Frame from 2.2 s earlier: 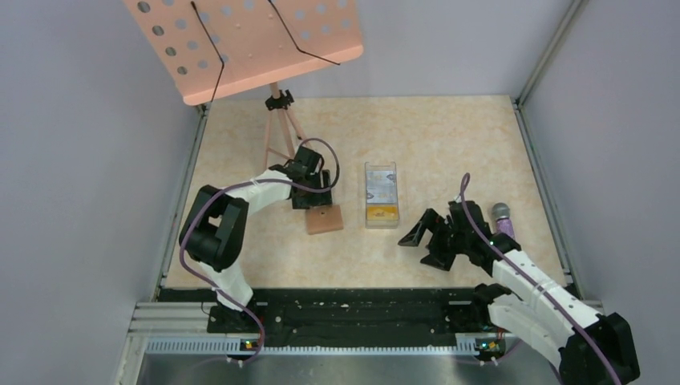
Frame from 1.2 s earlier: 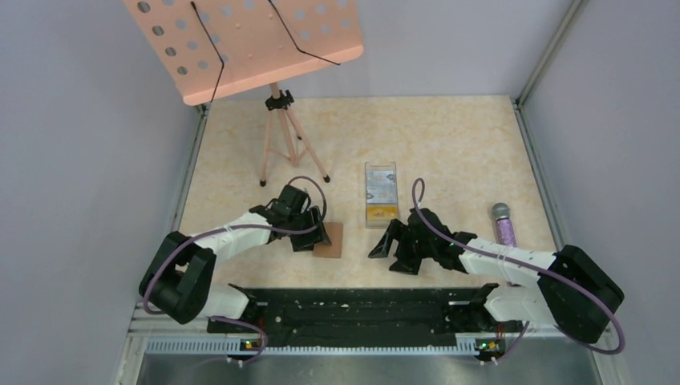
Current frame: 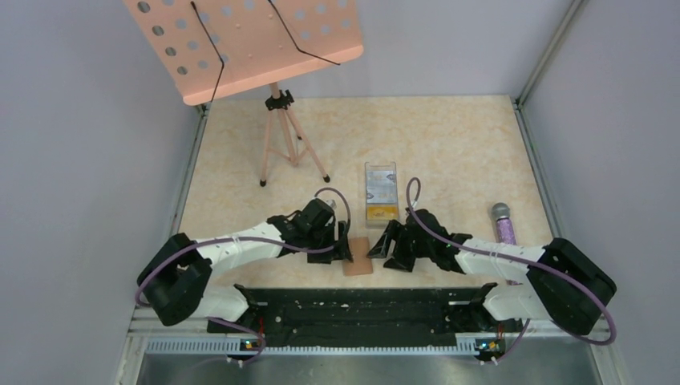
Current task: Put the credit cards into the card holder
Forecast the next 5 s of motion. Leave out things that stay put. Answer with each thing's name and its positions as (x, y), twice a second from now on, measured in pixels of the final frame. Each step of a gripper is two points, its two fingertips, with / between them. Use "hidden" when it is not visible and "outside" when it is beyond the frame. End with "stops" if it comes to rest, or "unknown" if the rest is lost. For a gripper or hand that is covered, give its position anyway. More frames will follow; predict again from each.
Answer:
brown leather card holder: (357, 255) (356, 256) (357, 254) (364, 252) (368, 253) (372, 253) (381, 258) stops
robot's left gripper: (331, 261)/(351, 259) (344, 255)/(354, 252) (345, 252)/(352, 250) (354, 248)/(354, 248) (351, 251)/(351, 251) (340, 243)/(354, 245) (356, 249)/(375, 253) (369, 258)/(385, 262) (368, 259)/(378, 260) (337, 257)/(350, 257) (349, 260)/(366, 258)
robot's right gripper: (368, 255)/(383, 264) (359, 252)/(372, 260) (367, 252)/(368, 252) (369, 245)/(376, 249) (371, 248)/(371, 248) (380, 246)/(380, 246) (387, 252)/(387, 252) stops

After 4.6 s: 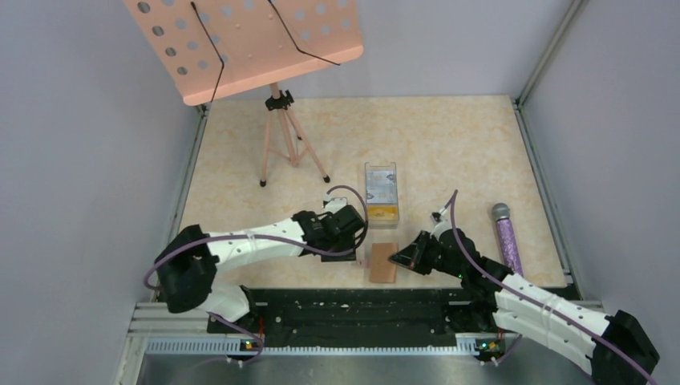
brown leather card holder: (382, 263) (382, 261) (381, 261) (373, 254) (364, 246) (361, 260) (358, 257) (357, 258) (366, 284) (358, 288) (353, 287)
robot's left gripper: (338, 257)/(352, 256) (351, 260)/(366, 259) (353, 262)/(365, 261) (358, 262)/(358, 262) (358, 225)/(358, 225) (353, 245)/(353, 245) (350, 254)/(350, 254) (351, 250)/(351, 250) (348, 247)/(348, 247) (342, 255)/(342, 255) (347, 261)/(347, 261)
robot's right gripper: (390, 257)/(390, 257) (389, 257)/(389, 257) (389, 256)/(389, 256) (389, 258)/(391, 259) (385, 230)/(405, 230) (378, 231)/(394, 215) (357, 235)/(365, 215) (352, 248)/(351, 228) (363, 263)/(361, 245) (363, 251)/(370, 230) (347, 248)/(349, 226)

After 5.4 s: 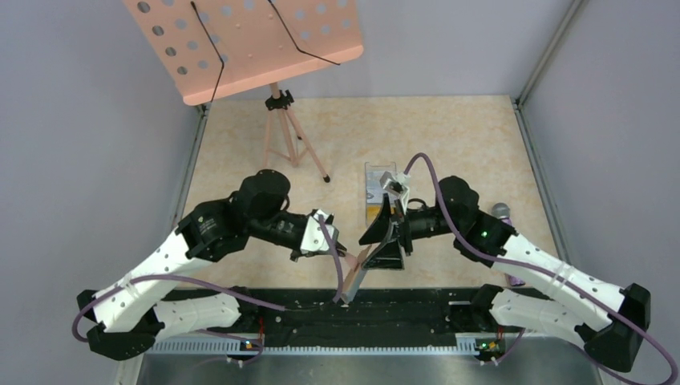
brown leather card holder: (355, 277) (352, 267) (356, 250) (368, 240) (371, 243) (386, 256) (384, 250) (380, 247) (377, 255) (375, 259) (374, 262)
robot's left gripper: (345, 252)/(345, 252) (353, 240)/(353, 240) (365, 234)/(365, 234) (374, 228)/(374, 228) (378, 229)/(378, 229) (380, 224)/(380, 224) (378, 221)/(378, 221) (372, 213)/(383, 225) (331, 226)/(355, 239) (323, 258)/(342, 260) (338, 267)/(351, 268)
robot's right gripper: (360, 264)/(358, 242) (365, 264)/(365, 247) (367, 251)/(372, 239) (371, 246)/(380, 233) (373, 247)/(386, 230) (376, 248)/(388, 229) (379, 245)/(391, 229) (383, 233)/(383, 233) (380, 240)/(381, 240) (380, 247)/(381, 247) (378, 247)/(378, 247)

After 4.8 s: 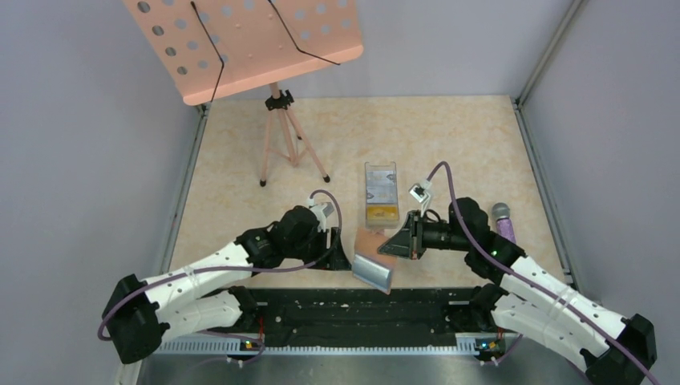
brown leather card holder: (374, 262) (374, 263) (372, 266) (368, 271) (363, 276) (355, 277) (358, 284) (361, 285) (362, 275) (364, 265) (396, 245)
robot's left gripper: (335, 265)/(350, 266) (342, 266)/(353, 267) (347, 256)/(359, 260) (358, 260)/(366, 267) (365, 265)/(365, 265) (353, 268)/(353, 268) (362, 275)/(362, 275) (366, 273)/(366, 273) (360, 277)/(360, 277) (357, 268)/(365, 271) (350, 223)/(362, 220)
robot's right gripper: (378, 248)/(378, 248) (378, 248)/(379, 247) (378, 254)/(378, 254) (375, 257)/(375, 257) (374, 255)/(375, 254) (375, 239)/(387, 238) (370, 259)/(381, 253) (364, 270)/(366, 265) (371, 280)/(372, 276) (371, 271)/(371, 271) (409, 237)/(409, 237)

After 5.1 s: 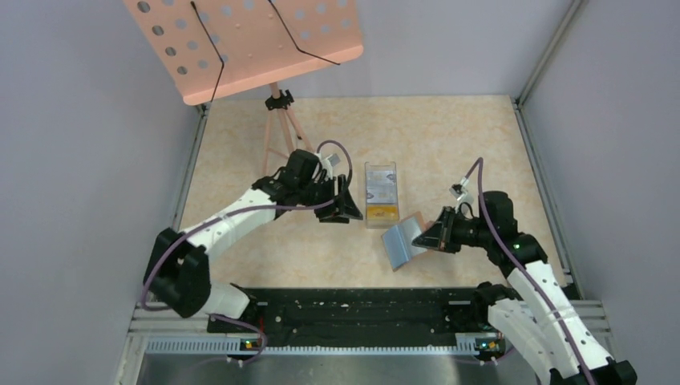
brown leather card holder: (405, 240) (411, 258) (409, 262) (405, 261) (403, 257) stops
clear plastic box of cards: (381, 195) (381, 195) (380, 196) (366, 209) (345, 215) (324, 218) (319, 219) (319, 219) (316, 220) (311, 221) (304, 221)
robot's left gripper: (350, 220)/(362, 216) (359, 200)/(370, 197) (364, 204)/(364, 204) (348, 216)/(348, 216) (314, 225)/(314, 225) (302, 233)/(306, 231) (294, 231)/(307, 226) (289, 212)/(303, 208) (289, 221)/(302, 218) (289, 227)/(302, 224) (288, 233)/(301, 230)
robot's right gripper: (414, 241)/(414, 241) (420, 258)/(420, 258) (417, 260)/(418, 261) (415, 258)/(415, 258) (408, 246)/(408, 246) (413, 243)/(427, 251) (397, 235)/(422, 243) (324, 243)/(349, 251) (319, 238)/(338, 247) (328, 241)/(335, 243) (327, 226)/(332, 225)

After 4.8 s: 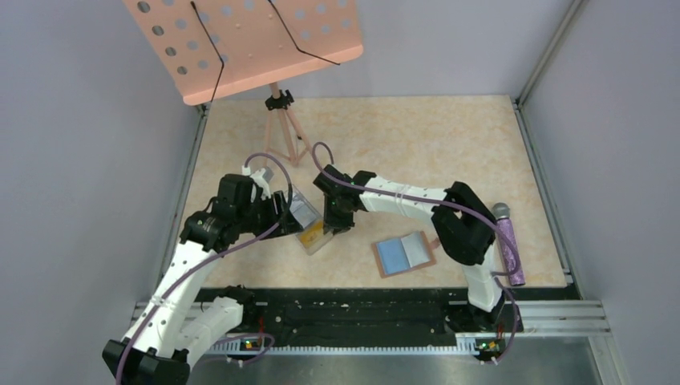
clear plastic box of cards: (305, 220) (303, 223) (302, 228) (302, 236) (302, 240) (303, 242) stops
robot's left gripper: (288, 231)/(301, 228) (289, 236)/(302, 232) (289, 236)/(302, 233) (290, 237)/(303, 233) (304, 242)/(313, 238) (309, 242)/(315, 238) (318, 247)/(322, 245) (319, 247)/(319, 247) (319, 246)/(319, 246) (321, 243)/(321, 243) (326, 242)/(328, 241)
robot's right gripper: (327, 232)/(333, 232) (328, 223)/(338, 220) (326, 229)/(341, 228) (331, 224)/(331, 224) (334, 230)/(337, 229) (334, 239)/(340, 240) (337, 242)/(338, 242) stops

